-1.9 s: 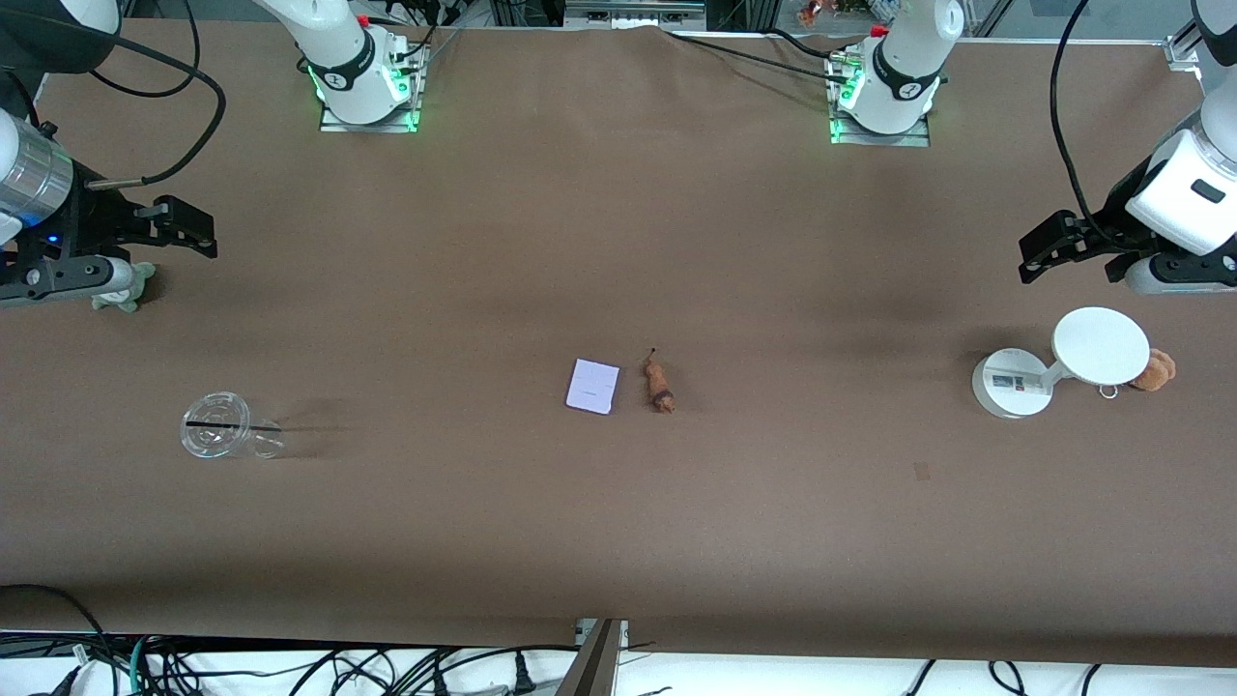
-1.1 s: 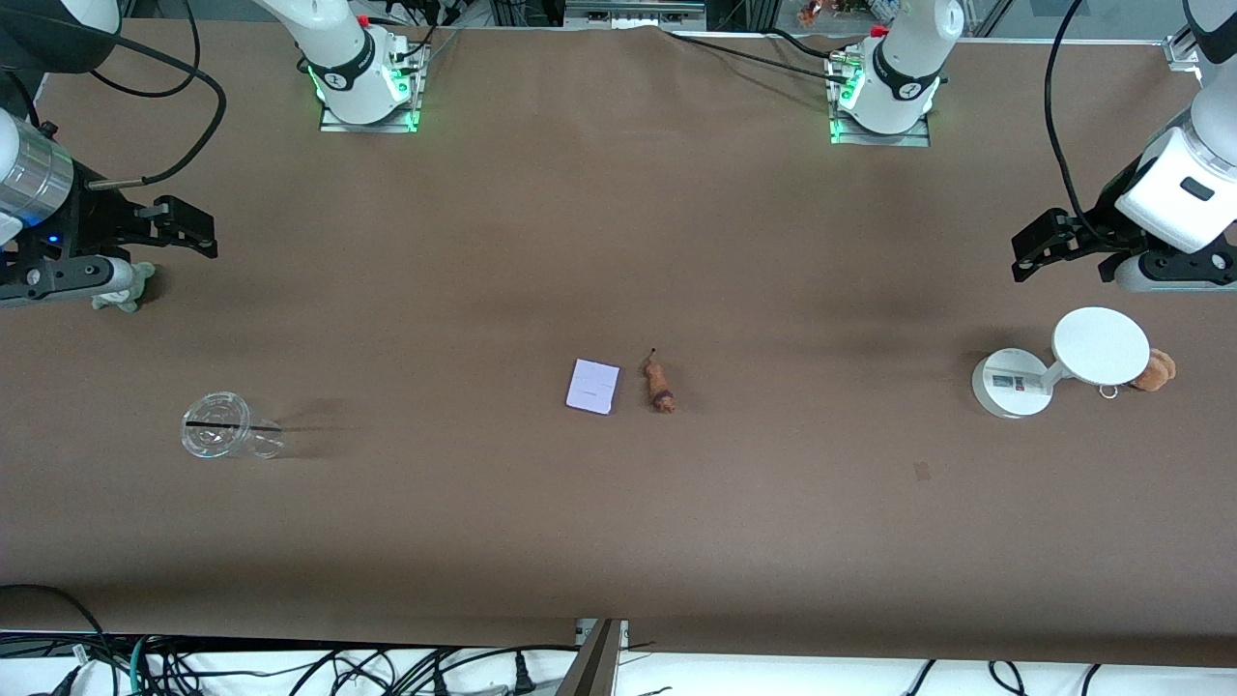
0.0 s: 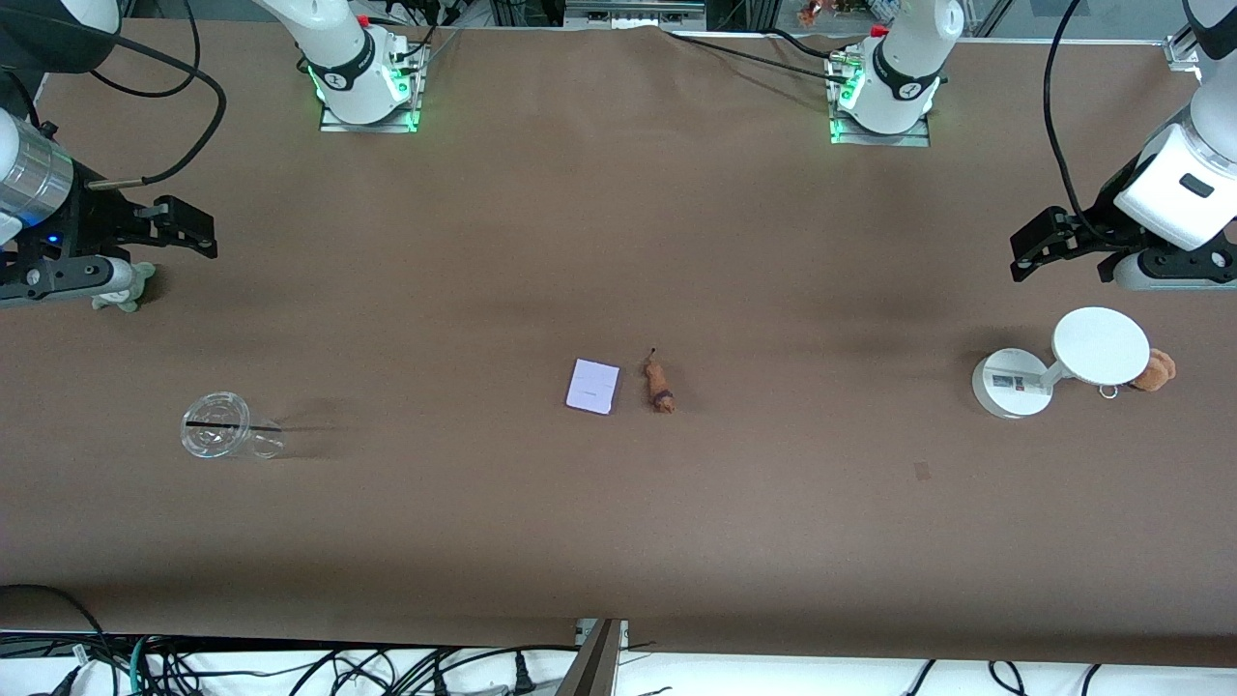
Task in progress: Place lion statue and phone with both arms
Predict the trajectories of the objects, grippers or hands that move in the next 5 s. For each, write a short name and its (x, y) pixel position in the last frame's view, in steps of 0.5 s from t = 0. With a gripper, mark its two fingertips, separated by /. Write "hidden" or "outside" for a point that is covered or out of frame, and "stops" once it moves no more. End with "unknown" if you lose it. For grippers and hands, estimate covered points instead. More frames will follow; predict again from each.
robot's left gripper: (1017, 274)/(1097, 274) (1016, 274)/(1096, 274) (1015, 275)/(1095, 274) (1015, 270)/(1091, 262) (1018, 271)/(1093, 260) (1017, 272)/(1092, 261) (997, 280)/(1071, 270) (974, 286)/(1045, 276) (988, 288)/(1060, 277) stops

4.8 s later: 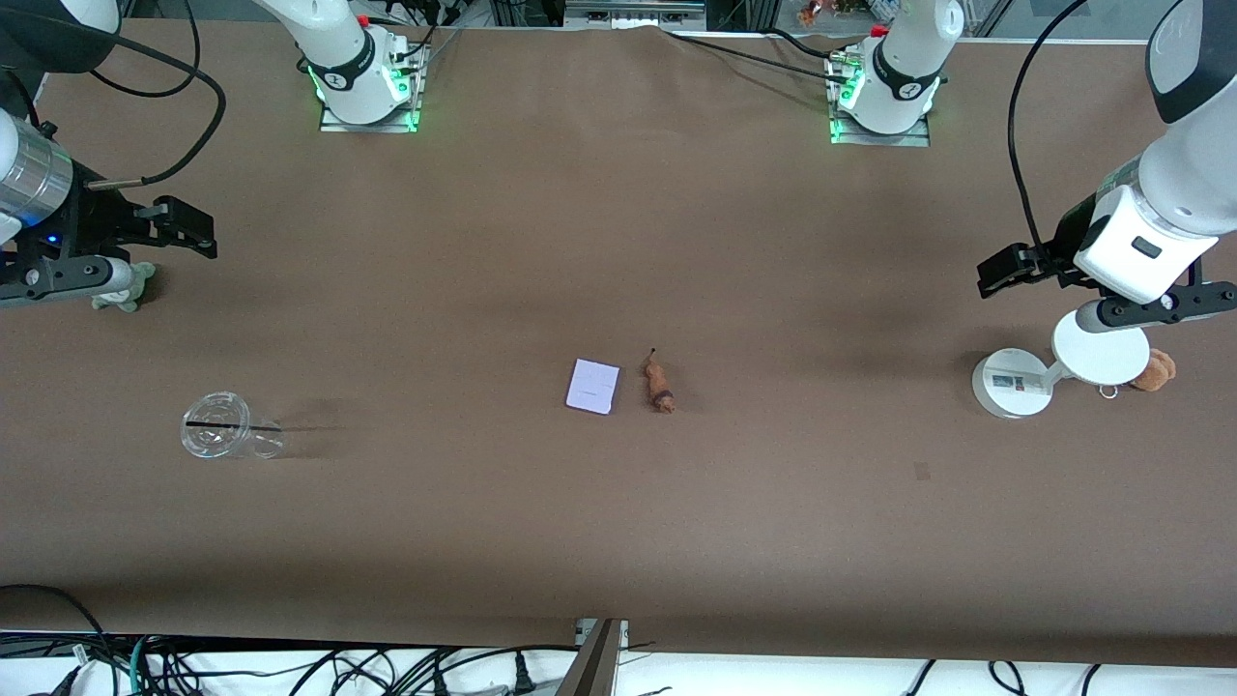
robot's left gripper: (984, 290)/(1056, 279) (984, 289)/(1056, 279) (982, 290)/(1054, 280) (980, 291)/(1052, 281) (979, 291)/(1051, 281) (979, 291)/(1050, 282) (949, 301)/(1020, 291) (730, 364)/(785, 345) (663, 385)/(712, 362) (644, 392)/(689, 367) (645, 404)/(680, 377)
robot's right gripper: (131, 261)/(210, 251) (131, 261)/(209, 251) (131, 261)/(209, 251) (130, 261)/(209, 251) (130, 261)/(209, 251) (130, 261)/(208, 251) (129, 261)/(207, 251) (126, 261)/(205, 251) (128, 277)/(206, 268) (157, 304)/(231, 295) (188, 321)/(258, 312)

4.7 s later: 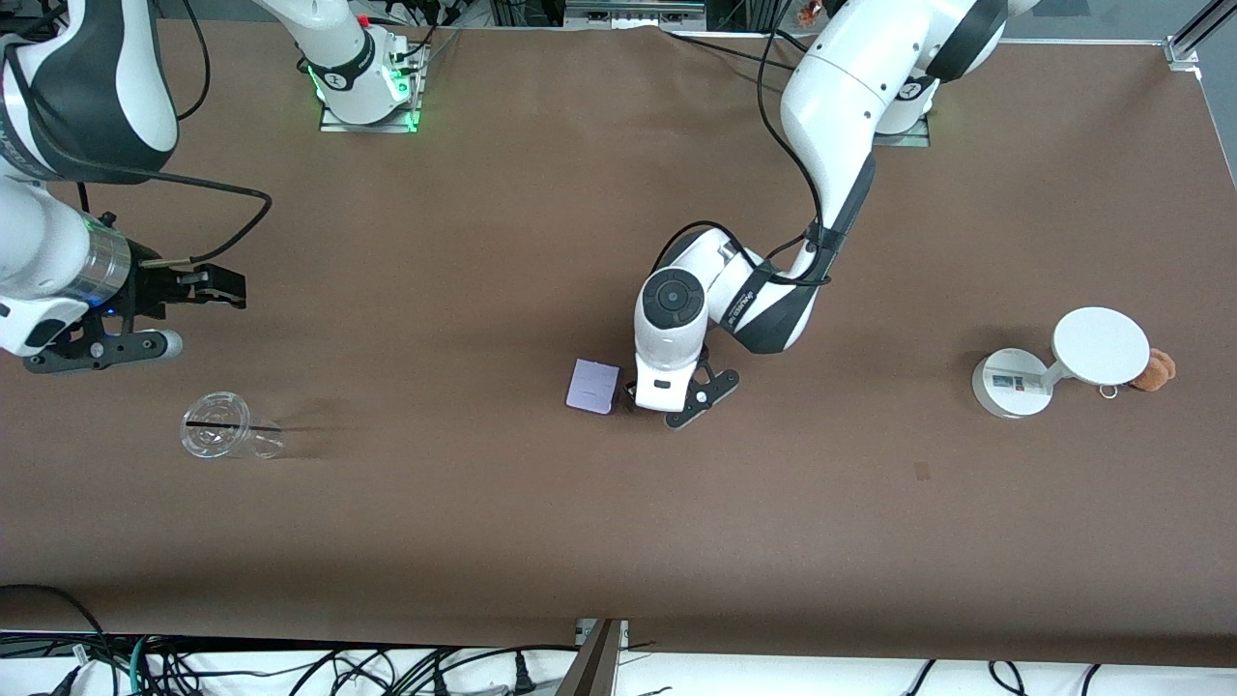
brown lion statue: hidden hidden hidden hidden hidden (924, 389) (928, 387) (913, 390) (897, 393) stops
lavender folded phone: (591, 387) (591, 387) (591, 387) (591, 387) (591, 387) (591, 387) (591, 389) (570, 396) (547, 404) (466, 420) (363, 438)
robot's left gripper: (641, 401)/(683, 371) (653, 402)/(676, 385) (685, 406)/(702, 395) (787, 419)/(809, 412) (864, 406)/(886, 403) (919, 398)/(940, 398) (926, 394)/(947, 394) (903, 402)/(924, 401) (889, 409)/(910, 407) (887, 422)/(933, 418) (913, 431)/(971, 427)
robot's right gripper: (165, 309)/(238, 300) (243, 340)/(310, 337) (413, 369)/(470, 380) (492, 372)/(543, 390) (549, 366)/(597, 380) (561, 372)/(608, 385) (573, 374)/(620, 386) (574, 377)/(616, 387) (547, 388)/(590, 397) (409, 421)/(457, 421) (319, 428)/(366, 425)

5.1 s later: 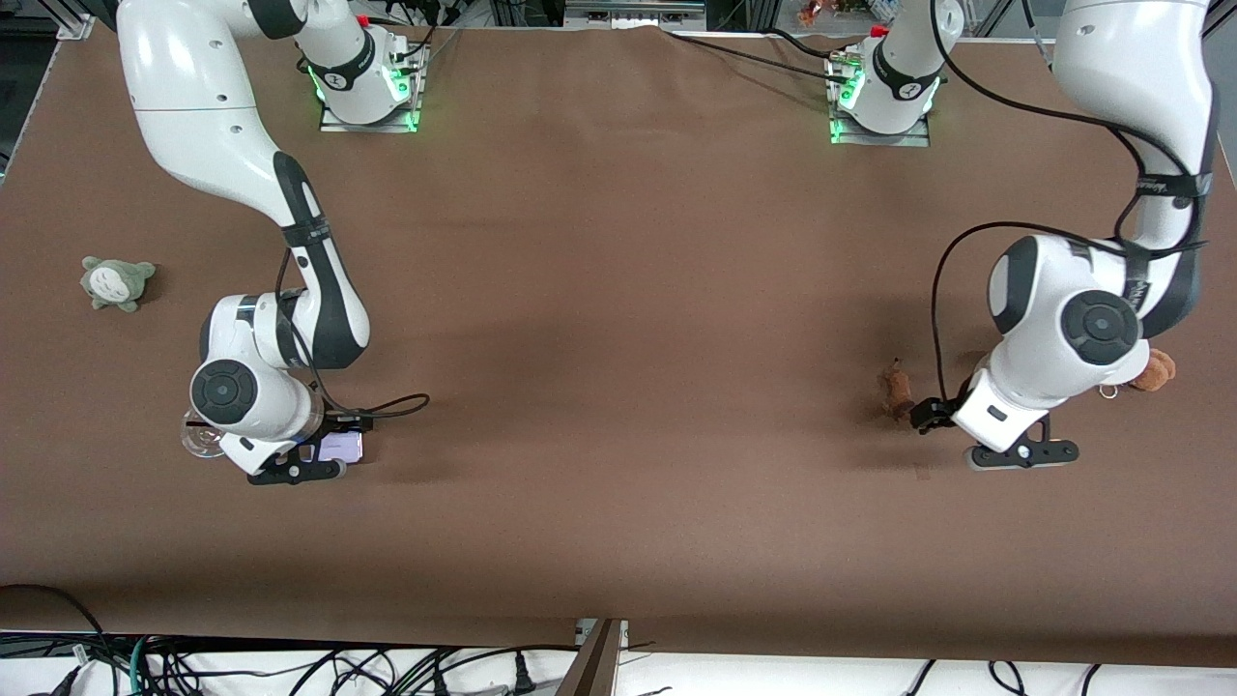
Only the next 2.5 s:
robot's left gripper: (921, 428)/(980, 424) (968, 408)/(1031, 406) (1014, 339)/(1086, 338) (1026, 315)/(1100, 317) (1049, 261)/(1129, 262) (1068, 241)/(1150, 244)
robot's right gripper: (313, 429)/(359, 426) (303, 429)/(348, 426) (276, 439)/(333, 434) (197, 359)/(265, 355) (145, 300)/(218, 297) (83, 247)/(162, 247)

